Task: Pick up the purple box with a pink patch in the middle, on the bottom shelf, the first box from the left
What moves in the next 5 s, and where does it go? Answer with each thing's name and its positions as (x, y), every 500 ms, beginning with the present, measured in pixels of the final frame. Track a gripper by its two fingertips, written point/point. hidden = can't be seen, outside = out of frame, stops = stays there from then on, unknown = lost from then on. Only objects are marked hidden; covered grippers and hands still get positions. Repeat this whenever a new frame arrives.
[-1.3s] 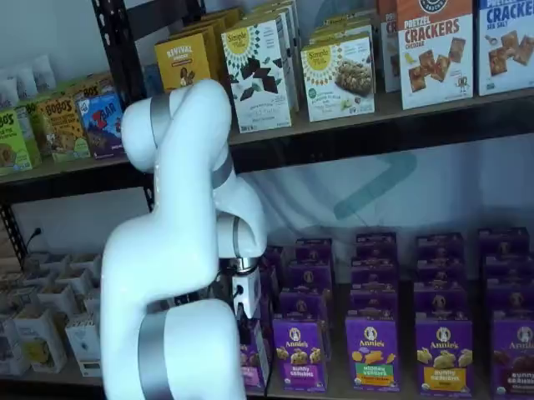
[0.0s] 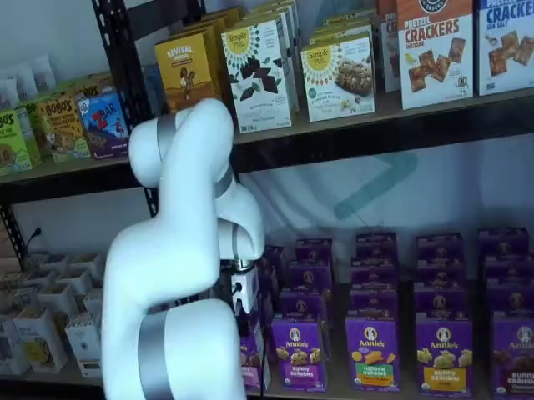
gripper: (244, 333)/(253, 308) (242, 338)/(250, 313) (240, 345)/(249, 320) (241, 348)/(250, 324) (242, 349)/(249, 328) (244, 349)/(251, 329) (244, 350)/(251, 330) (244, 349)/(250, 333) (245, 348)/(249, 336) stops

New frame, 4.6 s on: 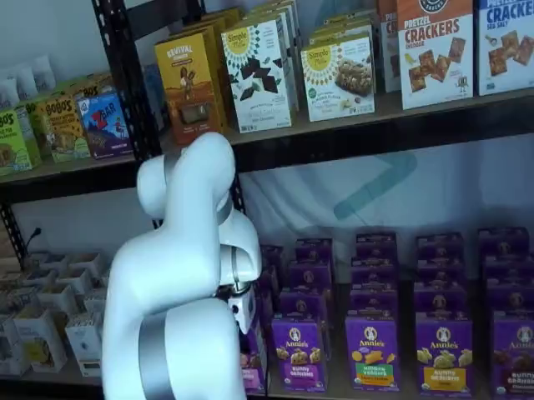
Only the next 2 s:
purple box with pink patch: (242, 354) (244, 355) (249, 357) (256, 355) (263, 350)
gripper: (246, 348)/(249, 337) (246, 348)/(250, 337) (249, 349)/(253, 338) (256, 345)/(260, 333) (264, 338)/(268, 325)

